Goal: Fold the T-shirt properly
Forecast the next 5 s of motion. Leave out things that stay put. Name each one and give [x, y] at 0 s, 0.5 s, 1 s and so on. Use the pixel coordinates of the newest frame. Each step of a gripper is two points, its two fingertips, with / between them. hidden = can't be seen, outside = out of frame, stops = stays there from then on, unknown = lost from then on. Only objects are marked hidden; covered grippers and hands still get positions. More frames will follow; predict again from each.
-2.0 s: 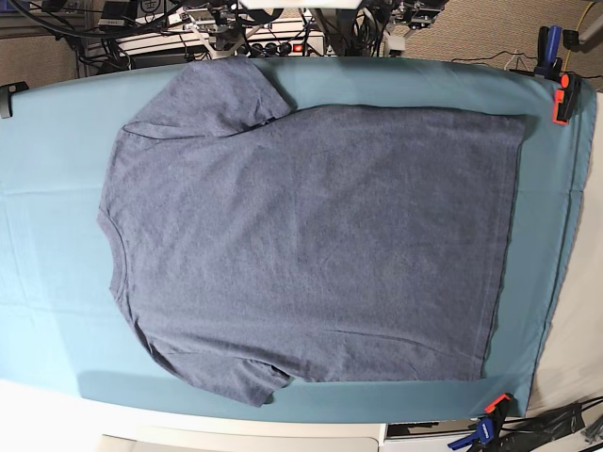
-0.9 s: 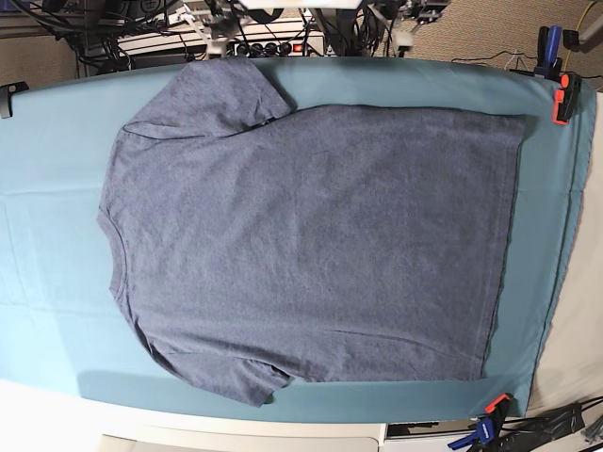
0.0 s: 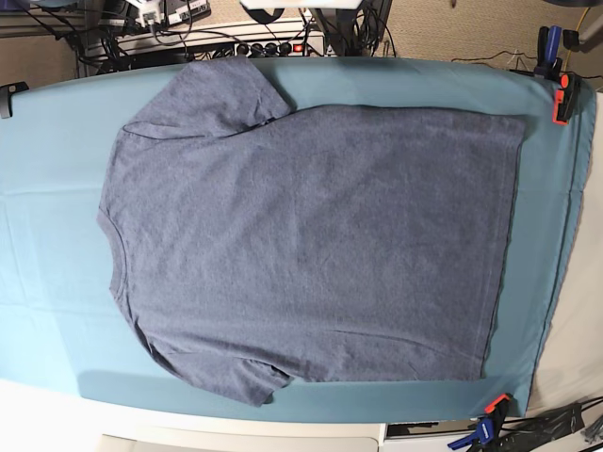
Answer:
robot's left gripper: outside outside [475, 55]/[473, 54] [472, 114]/[470, 109] [452, 119]/[450, 114] [463, 112]/[462, 104] [474, 110]/[470, 91] [472, 110]/[468, 91] [472, 113]/[466, 94] [510, 136]/[505, 118] [522, 148]/[516, 131]
robot's right gripper: outside [138, 4]/[136, 5] [113, 92]/[112, 94] [137, 117]/[137, 118] [143, 117]/[143, 118] [128, 122]/[128, 123] [136, 85]/[131, 108] [161, 90]/[159, 112] [164, 96]/[163, 97] [164, 114]/[164, 115] [163, 116]/[163, 117]

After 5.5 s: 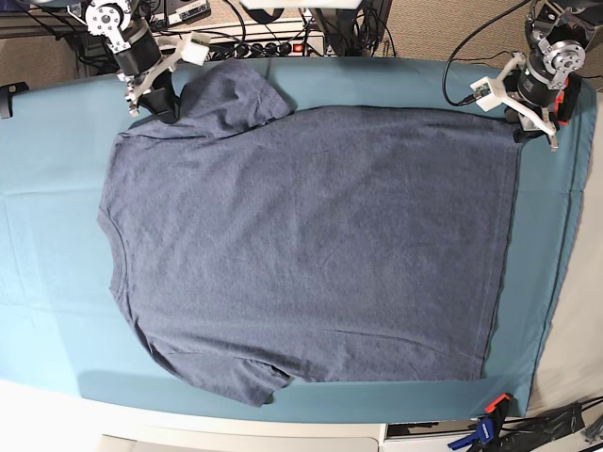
blue-grey T-shirt: [302, 237] [302, 237] [302, 237] [301, 230] [301, 217] [297, 204] [296, 193] [297, 194] [296, 202] [294, 214] [293, 224]
robot's left gripper: [515, 136]/[509, 118] [506, 128]/[503, 120] [503, 125]/[503, 124] [498, 106]/[498, 104] [504, 87]/[503, 85] [495, 70]/[494, 69] [504, 60]/[503, 59] [501, 84]/[500, 82] [499, 118]/[498, 117] [501, 129]/[500, 127] [498, 157]/[497, 155]
robot's right gripper: [163, 123]/[163, 124] [164, 126]/[164, 127] [155, 127]/[154, 128] [149, 89]/[149, 90] [144, 63]/[143, 64] [141, 39]/[141, 40] [137, 21]/[137, 22] [136, 71]/[136, 72] [153, 137]/[153, 138] [156, 164]/[155, 165] [139, 169]/[138, 170]

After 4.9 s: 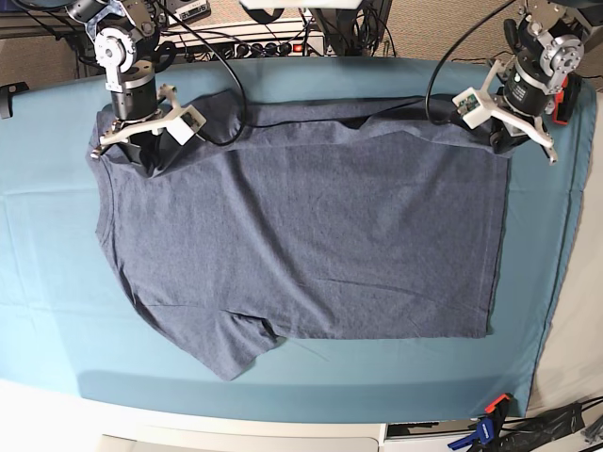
robot's left gripper: [499, 155]/[498, 153] [497, 157]/[497, 155] [510, 173]/[510, 172] [504, 184]/[503, 183] [510, 193]/[498, 174] [512, 186]/[497, 162] [499, 156]/[485, 131] [499, 157]/[484, 132] [499, 157]/[484, 132] [496, 152]/[483, 126] [498, 141]/[486, 116]
robot's right gripper: [138, 170]/[137, 171] [134, 176]/[133, 177] [137, 190]/[136, 191] [146, 197]/[145, 198] [150, 188]/[134, 204] [130, 189]/[114, 207] [135, 106]/[125, 128] [119, 107]/[110, 128] [113, 128]/[102, 148] [109, 135]/[109, 136] [109, 135]/[109, 137]

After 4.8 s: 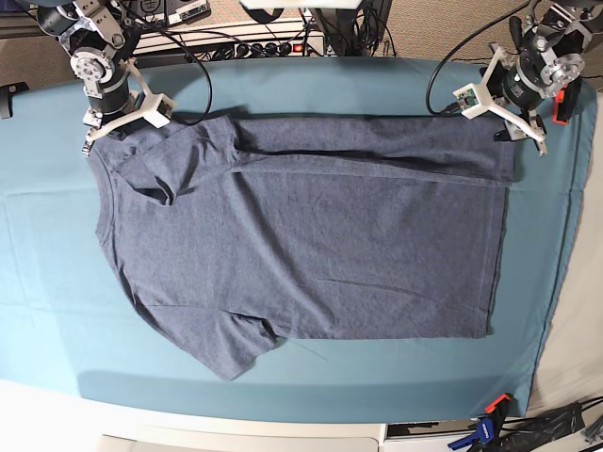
blue-grey T-shirt: [293, 232] [293, 232] [293, 232] [293, 232] [293, 223] [293, 214] [294, 207] [294, 201] stops
robot's left gripper: [498, 143]/[487, 117] [506, 144]/[495, 119] [507, 140]/[497, 121] [501, 134]/[500, 132] [500, 122]/[499, 121] [501, 106]/[501, 105] [503, 87]/[502, 86] [502, 80]/[501, 78] [500, 80]/[499, 78] [514, 89]/[506, 71] [493, 109]/[484, 90]
robot's right gripper: [109, 135]/[109, 137] [110, 135]/[109, 137] [110, 136]/[109, 137] [111, 136]/[110, 137] [108, 117]/[108, 118] [106, 96]/[106, 97] [104, 88]/[103, 89] [100, 83]/[100, 84] [103, 82]/[102, 83] [100, 79]/[95, 92] [107, 102]/[100, 114]

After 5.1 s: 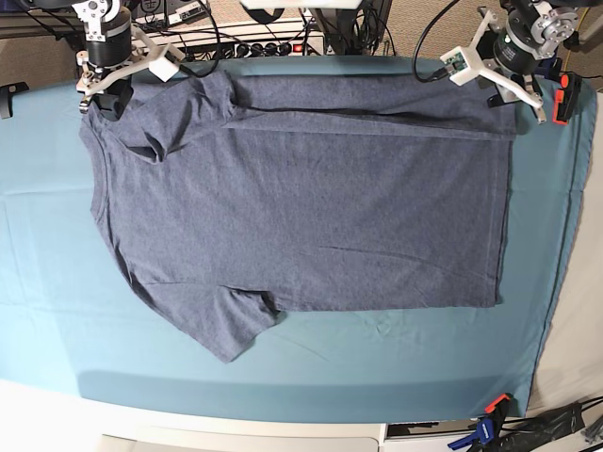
robot's left gripper: [493, 109]/[483, 90] [494, 183]/[482, 165] [535, 214]/[523, 198] [534, 256]/[519, 243] [497, 309]/[482, 303] [483, 311]/[469, 312] [509, 305]/[496, 310] [501, 284]/[488, 289] [478, 291]/[464, 295] [475, 293]/[464, 297] [467, 299]/[466, 299]
robot's right gripper: [107, 104]/[100, 116] [107, 183]/[94, 191] [90, 236]/[76, 242] [42, 275]/[30, 280] [79, 326]/[65, 328] [143, 289]/[130, 293] [156, 304]/[143, 308] [157, 303]/[144, 307] [156, 302]/[143, 306] [156, 302]/[143, 306] [160, 299]/[144, 304]

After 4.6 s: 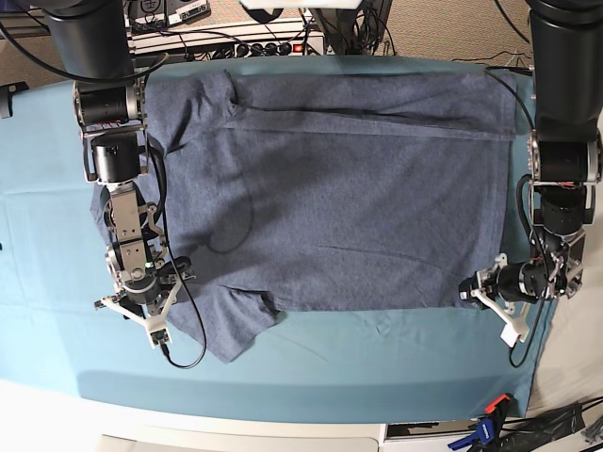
blue-grey T-shirt: [295, 197] [295, 197] [294, 197] [293, 198] [294, 198] [295, 199] [296, 200] [296, 200] [296, 200] [299, 198] [302, 185]
robot's left gripper: [472, 294]/[464, 296] [467, 299]/[466, 299] [459, 305]/[457, 305] [455, 311]/[454, 311] [456, 313]/[456, 313] [476, 312]/[475, 312] [475, 314]/[474, 314] [475, 314]/[474, 314] [475, 314]/[474, 314] [467, 312]/[466, 312] [505, 298]/[505, 299]
robot's right gripper: [156, 302]/[143, 306] [166, 301]/[139, 309] [135, 310]/[108, 307] [145, 293]/[119, 288] [154, 296]/[127, 292] [144, 296]/[118, 290] [151, 288]/[125, 281] [160, 285]/[135, 280] [158, 283]/[155, 283] [169, 274]/[167, 274] [150, 247]/[148, 248]

